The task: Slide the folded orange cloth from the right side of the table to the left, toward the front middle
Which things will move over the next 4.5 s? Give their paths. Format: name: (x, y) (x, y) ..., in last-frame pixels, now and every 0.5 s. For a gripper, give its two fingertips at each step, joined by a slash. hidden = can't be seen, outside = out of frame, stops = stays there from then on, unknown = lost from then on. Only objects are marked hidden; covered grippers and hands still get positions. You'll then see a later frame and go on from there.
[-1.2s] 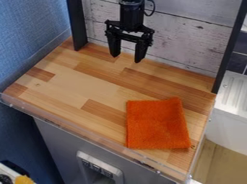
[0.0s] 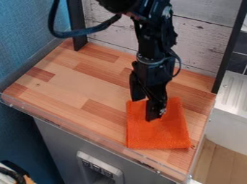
folded orange cloth: (156, 124) (156, 124) (156, 124) (156, 124) (156, 124) (152, 121) (137, 114) (114, 108) (104, 105) (101, 104)
black robot gripper: (135, 100)/(149, 121) (142, 109)/(152, 123) (148, 117)/(154, 125) (153, 124)/(155, 127) (150, 126)/(152, 129) (144, 125)/(146, 128) (129, 121)/(132, 123) (107, 115)/(111, 117) (97, 105)/(105, 107) (107, 85)/(127, 91)

